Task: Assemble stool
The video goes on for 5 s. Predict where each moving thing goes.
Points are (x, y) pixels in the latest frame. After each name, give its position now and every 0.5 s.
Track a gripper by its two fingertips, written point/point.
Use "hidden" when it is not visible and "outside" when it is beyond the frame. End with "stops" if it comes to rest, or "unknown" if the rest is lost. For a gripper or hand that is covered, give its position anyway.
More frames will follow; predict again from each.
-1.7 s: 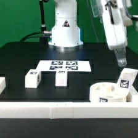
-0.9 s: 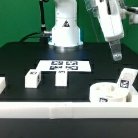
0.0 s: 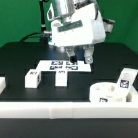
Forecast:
white tagged stool leg: (61, 77) (61, 77) (61, 77) (61, 77) (61, 77) (61, 77) (61, 77) hidden hidden hidden (90, 61)
gripper: (75, 62)/(86, 63) (65, 66)/(89, 65) (61, 71)/(85, 69) (51, 75)/(74, 73) (53, 73)/(76, 72) (55, 72)/(76, 70) (51, 78)/(71, 78) (55, 80)/(67, 79) (58, 74)/(69, 74) (76, 62)/(88, 61) (79, 71)/(92, 70)

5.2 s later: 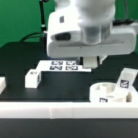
white tagged stool leg: (90, 61) (91, 69) (98, 71) (99, 73) (101, 74) (103, 77) (103, 81) (102, 82) stops
gripper: (82, 64)/(95, 63) (83, 66)/(97, 65) (90, 66)/(105, 65) (92, 69)/(105, 68) (95, 70)/(109, 69) (96, 72)/(110, 71) (96, 78)/(110, 77) (96, 78)/(110, 78) (89, 70)/(116, 69) (89, 67)/(116, 65) (90, 71)/(116, 69)

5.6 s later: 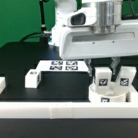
round white stool seat: (108, 94) (108, 94) (108, 94) (109, 95) (110, 97) stops
white tagged stool leg: (125, 81) (124, 80) (118, 75) (111, 77) (104, 78) stops
white tagged stool leg: (102, 82) (104, 82) (111, 82) (116, 83) (121, 84) stops
gripper: (92, 75)/(110, 74) (96, 75)/(110, 75) (110, 75)/(121, 77) (123, 75)/(129, 79) (118, 68)/(131, 73) (116, 65)/(134, 69) (117, 69)/outside (116, 71)/outside (119, 71)/(137, 65) (122, 78)/(127, 71) (124, 82)/(122, 73)

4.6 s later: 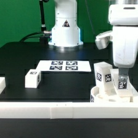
white tagged stool leg: (122, 84) (122, 84) (121, 84) (123, 84) (125, 84) (125, 84) (126, 84) (128, 85) (127, 85) stops
gripper: (123, 80)/(124, 72) (124, 82)/(121, 73) (122, 79)/(122, 75) (120, 79)/(129, 76) (119, 78)/(133, 78) (120, 77)/(134, 79) (125, 76)/(132, 80) (130, 76)/(130, 81) (130, 74)/(129, 81) (109, 58)/(110, 65) (108, 60)/(111, 66)

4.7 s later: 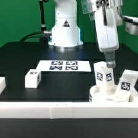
white tagged stool leg: (33, 78) (33, 78) (33, 78) (33, 78) (33, 78) (33, 78) (33, 78) (33, 78) (34, 78) (35, 77) (51, 63)
gripper: (110, 60)/(112, 66) (86, 62)/(91, 67) (64, 65)/(71, 70) (54, 67)/(74, 71) (39, 71)/(63, 70) (19, 72)/(43, 71) (19, 72)/(41, 72) (22, 74)/(43, 73) (21, 79)/(42, 80) (27, 79)/(38, 79) (45, 61)/(57, 62)

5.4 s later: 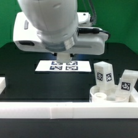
white tagged stool leg: (104, 77) (104, 77) (104, 77) (104, 77) (104, 77) (104, 77) (105, 77) (101, 77) stops
white tagged stool leg: (127, 85) (127, 85) (127, 85) (127, 85) (127, 85) (127, 85) (127, 85) (127, 83) stops
white tagged stool leg: (64, 56) (72, 60) (81, 65) (91, 71) (100, 77) (101, 79) (103, 81) (106, 85) (106, 86) stops
gripper: (57, 54)/(70, 55) (67, 54)/(81, 54) (69, 58)/(84, 58) (89, 62)/(104, 62) (92, 69)/(107, 69) (98, 71)/(113, 71) (95, 73)/(109, 73) (99, 79)/(114, 79) (93, 76)/(120, 76) (88, 67)/(117, 66) (89, 68)/(118, 67)

